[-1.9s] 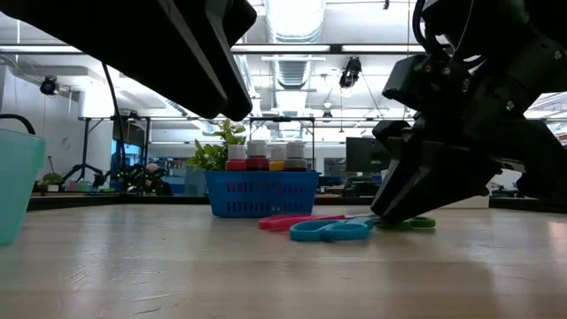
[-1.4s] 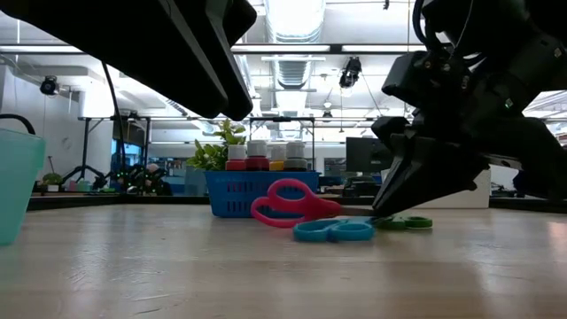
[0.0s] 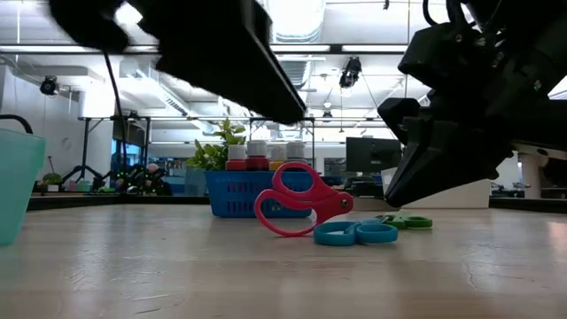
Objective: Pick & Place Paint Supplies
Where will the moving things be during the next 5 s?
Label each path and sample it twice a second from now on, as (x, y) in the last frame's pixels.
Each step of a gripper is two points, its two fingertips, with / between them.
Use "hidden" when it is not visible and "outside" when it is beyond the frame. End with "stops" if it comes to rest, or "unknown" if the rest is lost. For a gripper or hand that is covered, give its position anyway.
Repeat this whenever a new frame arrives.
red-handled scissors: (322, 202) (323, 202) (327, 194) (334, 182) (340, 162) (338, 157) (342, 136) (386, 126) (420, 140) (432, 158) (431, 169)
robot's left gripper: (301, 113)/(298, 122) (293, 174)/(296, 187) (297, 181)/(298, 182) (304, 169)/(305, 170) (311, 150)/(311, 151) (309, 149)/(312, 152) (267, 71)/(254, 63) outside outside outside outside
robot's right gripper: (389, 202)/(389, 202) (390, 203)/(389, 203) (379, 186)/(379, 186) (384, 183)/(366, 174) (381, 185)/(369, 178) (374, 176)/(374, 176) (370, 153)/(370, 153) (400, 107)/(400, 107) (436, 142)/(436, 142) (449, 155)/(449, 155) (441, 167)/(441, 167)

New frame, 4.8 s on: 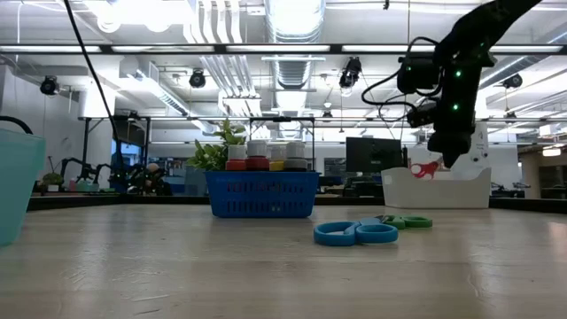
robot's right gripper: (446, 166)/(446, 166) (440, 167)/(440, 166) (430, 158)/(433, 151) (430, 103)/(416, 111) (461, 114)/(420, 122) (381, 187)/(343, 178) (325, 173)/(309, 168) (321, 190)/(315, 188) (314, 190)/(309, 189) (321, 215)/(316, 213) (314, 264)/(309, 260)

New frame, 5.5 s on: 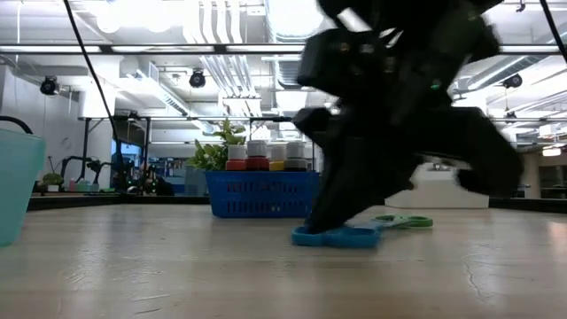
blue-handled scissors: (347, 233) (391, 121) (426, 128) (419, 139) (423, 155) hidden hidden hidden hidden hidden hidden
robot's right gripper: (315, 239)/(314, 238) (364, 117)/(364, 117) (408, 122)/(408, 121) (404, 134)/(404, 134) (417, 151)/(417, 151) (416, 158)/(422, 151) (404, 151)/(397, 155) (419, 121)/(393, 124) (383, 181)/(361, 174) (378, 209)/(360, 198) (385, 216)/(367, 205)

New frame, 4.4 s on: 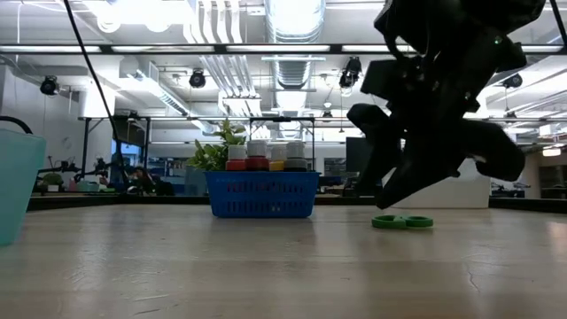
green-handled scissors: (402, 222) (397, 222) (393, 222) (397, 218) (406, 201) (412, 165) (419, 142) (428, 167) (427, 173) hidden hidden
robot's right gripper: (376, 206)/(357, 194) (382, 213)/(365, 202) (379, 244)/(362, 231) (379, 242)/(378, 242) (377, 168)/(377, 168) (388, 105)/(388, 105) (401, 135)/(401, 135) (408, 168)/(408, 168) (407, 164)/(408, 160) (396, 133)/(403, 131) (408, 56)/(406, 68)

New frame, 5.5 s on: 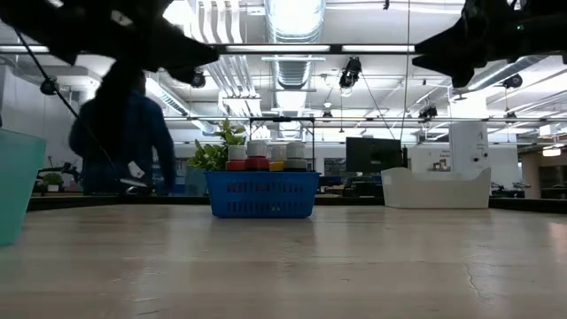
robot's left gripper: (218, 54)/(218, 53) (158, 44)/(158, 44) (141, 51)/(140, 51) (143, 86)/(142, 86) (144, 92)/(144, 92) stops
robot's right gripper: (412, 50)/(409, 62) (412, 46)/(409, 59) (412, 44)/(409, 57) (414, 42)/(409, 55) (417, 42)/(410, 51) (436, 37)/(426, 50) (438, 72)/(431, 80) (441, 78)/(433, 83) (450, 80)/(437, 85) stops

